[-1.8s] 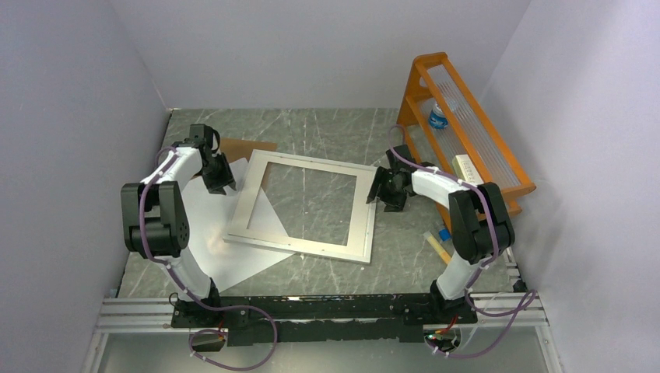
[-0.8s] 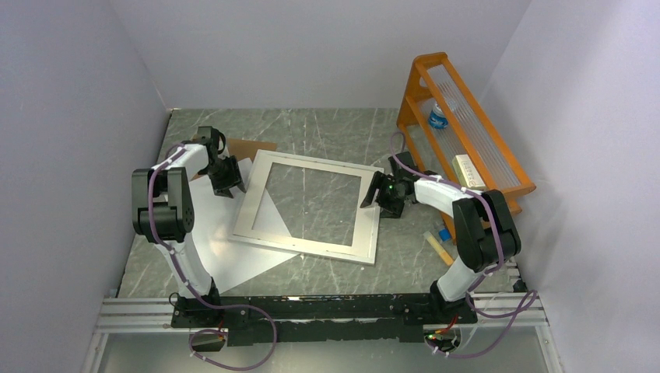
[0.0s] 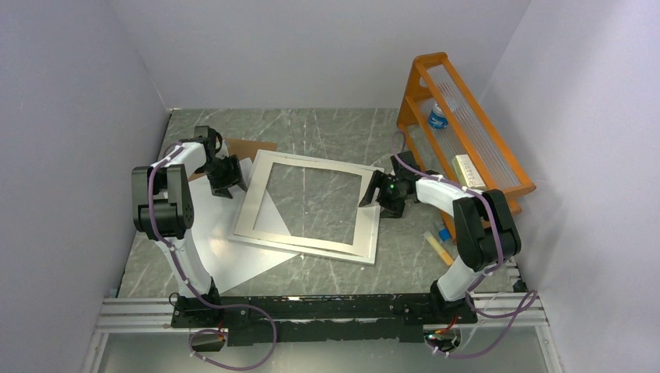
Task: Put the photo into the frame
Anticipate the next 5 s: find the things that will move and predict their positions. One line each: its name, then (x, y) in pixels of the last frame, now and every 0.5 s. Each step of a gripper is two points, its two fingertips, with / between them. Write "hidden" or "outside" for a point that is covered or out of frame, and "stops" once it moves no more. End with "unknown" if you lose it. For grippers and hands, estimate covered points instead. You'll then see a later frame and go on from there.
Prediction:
white picture frame: (310, 205) (320, 206) stops
cream mat border: (310, 204) (319, 206) (319, 206) (319, 206) (319, 206) (319, 206) (319, 206) (321, 206) (325, 204) (326, 206) (326, 210)
robot's right gripper: (360, 205)/(379, 215) (354, 197)/(375, 201) (339, 220)/(352, 219) (343, 224)/(358, 220) (356, 227)/(373, 221) (363, 230)/(378, 225) (360, 236)/(375, 230) (365, 238)/(378, 233) (375, 232)/(379, 231) (380, 228)/(381, 228) (373, 232)/(382, 229)

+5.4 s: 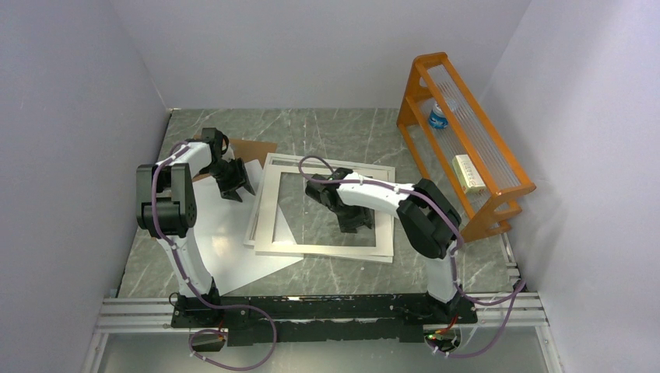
cream mat border: (326, 211) (326, 211) (326, 211) (323, 210) (316, 206) (308, 202) (300, 198) (281, 192) (239, 179) (227, 178) (227, 178)
robot's left gripper: (242, 200)/(254, 193) (243, 207)/(256, 198) (248, 212)/(257, 205) (249, 212)/(258, 206) (248, 211)/(260, 203) (248, 199)/(254, 190) (247, 182)/(247, 182) (209, 165)/(209, 165) (171, 187)/(171, 187) (160, 212)/(176, 194) (205, 183)/(229, 172)
robot's right gripper: (357, 230)/(370, 226) (297, 187)/(310, 190) (275, 185)/(287, 190) (267, 185)/(277, 190) (263, 185)/(265, 186) (258, 182)/(261, 183) (263, 171)/(270, 175) (299, 147)/(310, 152) (368, 175)/(381, 179) (381, 187)/(397, 192) (387, 199)/(401, 203)

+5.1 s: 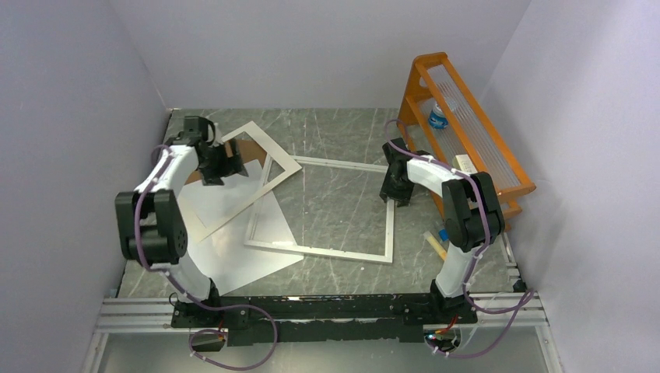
cream mat border: (227, 178) (226, 178) (221, 173) (218, 169) (219, 167) (229, 170) (234, 172) (232, 170) (224, 169) (215, 170) (215, 171)
robot's left gripper: (224, 183)/(246, 174) (257, 185)/(279, 188) (251, 176)/(269, 183) (249, 165)/(266, 169) (251, 176)/(263, 172) (262, 181)/(271, 177) (264, 179)/(270, 175) (269, 175)/(269, 175) (257, 172)/(257, 172) (245, 169)/(255, 162) (267, 181)/(271, 180)
robot's right gripper: (387, 201)/(398, 204) (388, 204)/(396, 207) (389, 210)/(396, 212) (392, 215)/(400, 218) (389, 215)/(401, 220) (384, 212)/(399, 219) stops

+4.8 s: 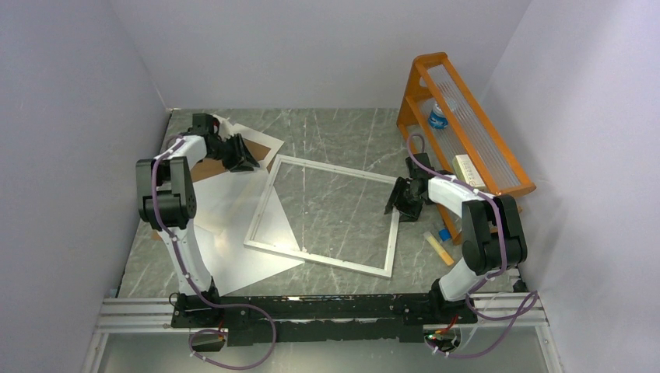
robot's left gripper: (254, 168)/(259, 165) (267, 182)/(269, 181) (268, 184)/(272, 182) (267, 184)/(280, 177) (260, 179)/(266, 176) (263, 182)/(268, 179) (266, 182)/(272, 180) stops
robot's right gripper: (386, 212)/(400, 219) (383, 210)/(400, 219) (380, 209)/(399, 219) (380, 209)/(399, 219) (381, 209)/(399, 219) (382, 209)/(399, 219) (381, 209)/(398, 219) (378, 209)/(396, 218) (381, 208)/(399, 217) (389, 200)/(409, 209) (362, 194)/(382, 199)

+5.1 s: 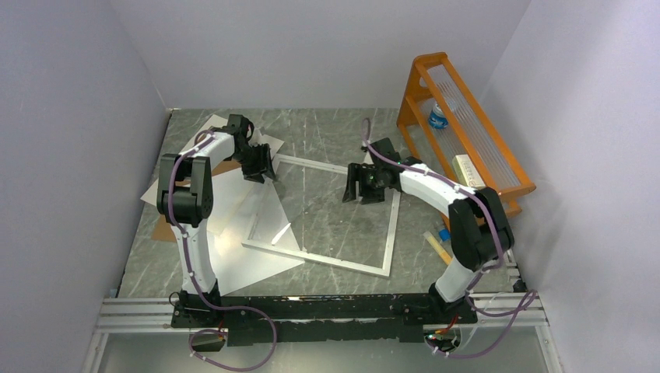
white picture frame: (327, 212) (327, 212) (327, 212) (327, 212) (327, 212) (327, 212) (327, 212) (331, 210) (337, 205) stops
white photo sheet: (240, 225) (240, 225) (240, 225) (240, 225) (240, 225) (240, 225) (240, 224) (242, 220) (246, 208) (246, 208) (248, 203)
robot's left gripper: (264, 183)/(275, 180) (264, 184)/(274, 181) (264, 184)/(275, 180) (264, 183)/(276, 180) (264, 183)/(276, 180) (251, 193)/(269, 186) (248, 205)/(267, 197) (265, 191)/(280, 182) (262, 185)/(279, 174) (251, 221)/(269, 203) (269, 229)/(284, 209)
robot's right gripper: (343, 200)/(360, 202) (288, 206)/(299, 202) (272, 225)/(284, 219) (293, 215)/(307, 209) (327, 210)/(342, 209) (345, 163)/(362, 164) (348, 164)/(369, 164) (359, 165)/(381, 166) (359, 157)/(381, 160) (354, 162)/(375, 165) (348, 162)/(368, 166)

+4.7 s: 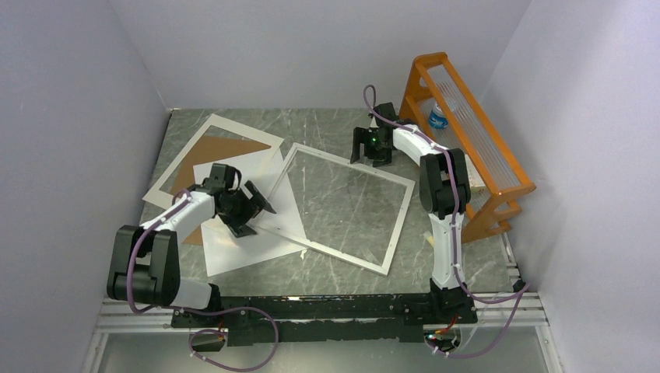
white picture frame: (337, 205) (340, 205) (344, 209) (350, 215) (350, 215) (350, 215) (349, 214) (347, 211) (343, 205) stops
white photo sheet: (246, 208) (250, 199) (256, 189) (263, 182) (263, 182) (263, 182) (264, 181) (266, 178) stops
yellow stick: (438, 247) (438, 247) (441, 254) (448, 267) stops
robot's left gripper: (256, 231)/(274, 212) (271, 224)/(285, 205) (271, 209)/(286, 191) (284, 191)/(297, 174) (285, 187)/(298, 172) (274, 200)/(290, 182) (282, 202)/(297, 184) (286, 192)/(299, 176) (288, 174)/(301, 161) (280, 177)/(297, 164) (239, 165)/(260, 158)
robot's right gripper: (352, 162)/(373, 165) (351, 163)/(371, 166) (359, 171)/(378, 176) (352, 181)/(371, 189) (357, 179)/(376, 188) (376, 171)/(400, 180) (370, 181)/(393, 189) (369, 181)/(391, 188) (369, 178)/(390, 188) (374, 175)/(396, 186) (364, 161)/(383, 173)

